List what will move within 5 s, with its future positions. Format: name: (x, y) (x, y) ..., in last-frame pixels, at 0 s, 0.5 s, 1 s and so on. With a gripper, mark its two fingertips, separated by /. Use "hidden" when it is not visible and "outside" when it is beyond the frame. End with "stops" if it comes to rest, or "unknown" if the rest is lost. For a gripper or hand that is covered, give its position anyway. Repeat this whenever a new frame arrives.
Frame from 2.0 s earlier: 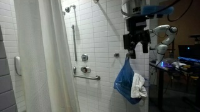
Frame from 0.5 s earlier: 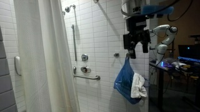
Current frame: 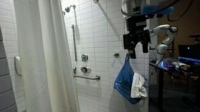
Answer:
gripper: (144, 54)/(133, 60) (144, 54)/(133, 60) (144, 54)/(133, 59) (144, 57)/(132, 61) (143, 62)/(132, 66) (144, 66)/(132, 70) (143, 69)/(132, 72) (143, 71)/(131, 73) (141, 72)/(130, 71) (145, 73)/(134, 72) (146, 73)/(137, 72)

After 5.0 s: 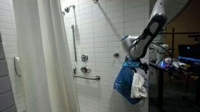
gripper: (146, 73)/(137, 72) (147, 74)/(138, 74) (145, 78)/(135, 77) (140, 79)/(130, 80) (140, 78)/(130, 78) (143, 78)/(133, 78) (145, 80)/(136, 78) (144, 80)/(135, 78) stops

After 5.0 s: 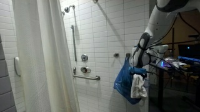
gripper: (143, 80)/(134, 78) (143, 80)/(134, 78) (144, 80)/(134, 78) (142, 79)/(133, 76) (139, 78)/(131, 76) (138, 78)/(130, 75) (138, 78)/(131, 75) (137, 78)/(132, 75) (134, 77)/(134, 77) (134, 76)/(134, 76) (134, 74)/(134, 74)

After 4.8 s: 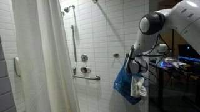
white cloth: (138, 86) (139, 85) (139, 84) (139, 84) (142, 86) (144, 87) (145, 89) stops
gripper: (134, 75)/(134, 75) (135, 73)/(134, 73) (136, 71)/(135, 70) (137, 71)/(137, 70) (142, 75)/(141, 75) (144, 77)/(143, 77) (145, 77)/(145, 77) (147, 76)/(146, 77) (144, 73)/(144, 73) stops

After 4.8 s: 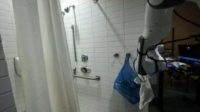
white cloth: (145, 90) (145, 90) (145, 89) (141, 87) (125, 80) (112, 73) (107, 67) (108, 70) (114, 86) (114, 91) (115, 91)
gripper: (145, 73)/(144, 73) (145, 73)/(144, 73) (145, 73)/(144, 73) (139, 70)/(139, 70) (124, 60)/(124, 61) (114, 53)/(113, 54) (109, 43)/(108, 44) (107, 45)/(107, 45) (113, 63)/(112, 63) stops

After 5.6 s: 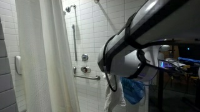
white cloth: (114, 91) (113, 89) (113, 89) (113, 89) (113, 90) (114, 88) (118, 83) (125, 76) (132, 71) (135, 65) (135, 62)
gripper: (113, 63)/(113, 63) (112, 63)/(112, 63) (111, 63)/(111, 63) (111, 63)/(111, 63) (111, 63)/(111, 63) (113, 63)/(112, 63) (118, 60)/(118, 60) (124, 55)/(124, 55) (132, 49)/(131, 49) (135, 45)/(135, 45) (134, 40)/(134, 40)

